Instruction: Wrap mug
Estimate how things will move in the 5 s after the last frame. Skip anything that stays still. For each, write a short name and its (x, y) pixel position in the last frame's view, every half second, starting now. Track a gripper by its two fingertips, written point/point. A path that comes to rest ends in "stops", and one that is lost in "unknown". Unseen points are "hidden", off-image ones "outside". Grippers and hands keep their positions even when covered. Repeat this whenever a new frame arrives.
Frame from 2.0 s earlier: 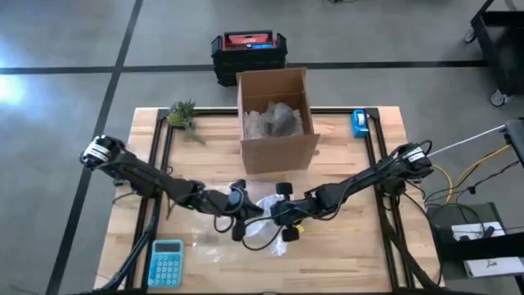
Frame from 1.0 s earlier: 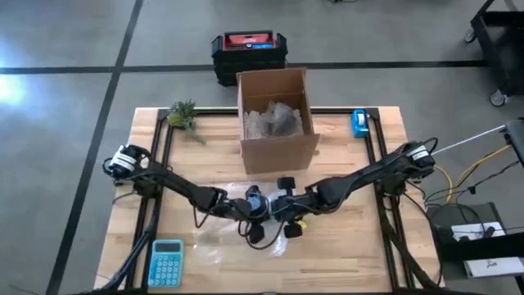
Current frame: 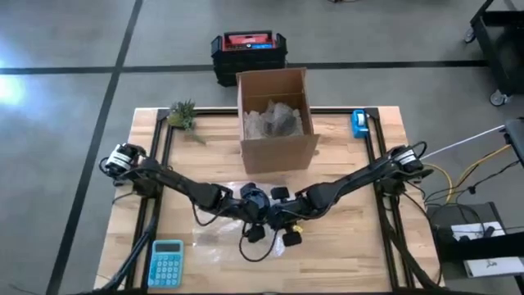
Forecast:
left gripper: (271, 215)/(270, 208) (259, 225)/(262, 213) (262, 223)/(264, 212) (265, 221)/(266, 212) (267, 220)/(267, 212) (263, 219)/(262, 212) stops
right gripper: (266, 220)/(265, 216) (265, 217)/(264, 212) (266, 217)/(265, 212) (267, 217)/(266, 212) (269, 217)/(267, 212) (271, 217)/(269, 208) (269, 216)/(267, 209) (270, 216)/(269, 210) (276, 216)/(273, 205) (271, 215)/(269, 208) (272, 214)/(269, 206)

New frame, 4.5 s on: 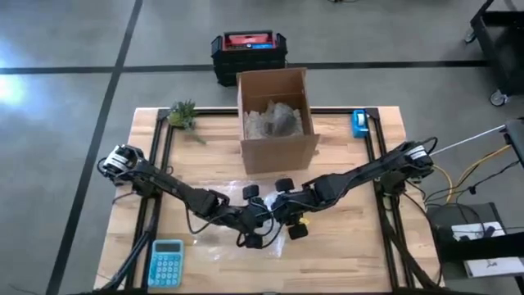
right gripper: (271, 215)/(269, 208) (272, 214)/(269, 206) (273, 213)/(269, 203) (268, 214)/(266, 209) (271, 212)/(269, 206) (275, 209)/(274, 200) (280, 206)/(278, 195) (274, 214)/(271, 203) (270, 215)/(269, 210) (273, 216)/(272, 211) (269, 214)/(267, 207)

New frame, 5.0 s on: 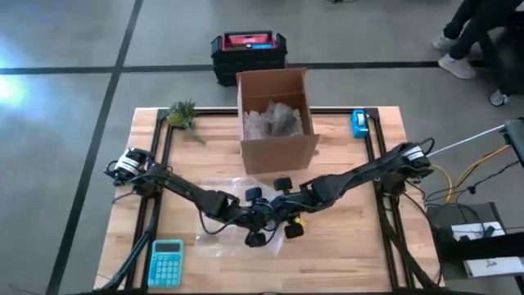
clear bubble wrap sheet: (240, 217) (238, 219) (237, 222) (236, 223) (236, 223) (237, 223) (239, 223) (242, 223) (253, 221) (265, 220) (267, 220)
left gripper: (265, 217)/(264, 212) (262, 216)/(261, 211) (259, 215)/(258, 209) (258, 214)/(257, 208) (259, 215)/(258, 209) (241, 218)/(240, 213) (223, 222)/(222, 217) (214, 224)/(213, 220) (239, 221)/(239, 217) (265, 219)/(265, 214) (270, 218)/(270, 214)
right gripper: (269, 214)/(267, 207) (266, 216)/(264, 210) (263, 218)/(261, 212) (262, 220)/(260, 214) (263, 221)/(260, 214) (274, 222)/(272, 212) (285, 222)/(284, 210) (293, 223)/(293, 208) (289, 224)/(289, 210) (286, 224)/(286, 211) (276, 223)/(276, 211)

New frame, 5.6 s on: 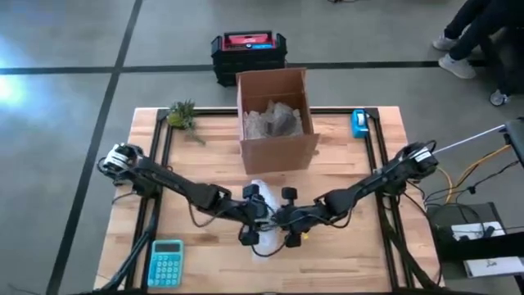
left gripper: (263, 220)/(263, 209) (252, 224)/(251, 206) (257, 225)/(257, 210) (262, 222)/(262, 216) (263, 221)/(263, 215) (260, 213)/(257, 205) (257, 201)/(252, 191) (272, 217)/(273, 207) (273, 218)/(274, 212) stops

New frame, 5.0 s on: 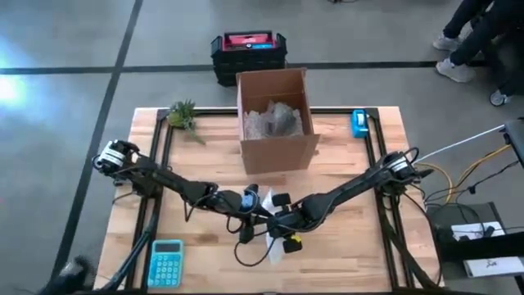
left gripper: (273, 219)/(273, 214) (274, 220)/(275, 215) (274, 220)/(275, 216) (274, 220)/(275, 216) (274, 220)/(275, 216) (274, 220)/(275, 216) (273, 221)/(274, 214) (261, 213)/(258, 200) (262, 214)/(259, 200) (267, 217)/(266, 205) (272, 220)/(272, 210)
right gripper: (266, 226)/(264, 221) (270, 228)/(267, 219) (269, 227)/(267, 219) (269, 223)/(267, 216) (273, 217)/(270, 207) (272, 218)/(270, 211) (269, 220)/(267, 215) (269, 220)/(267, 216) (270, 222)/(268, 216) (271, 224)/(268, 216) (272, 227)/(269, 216)

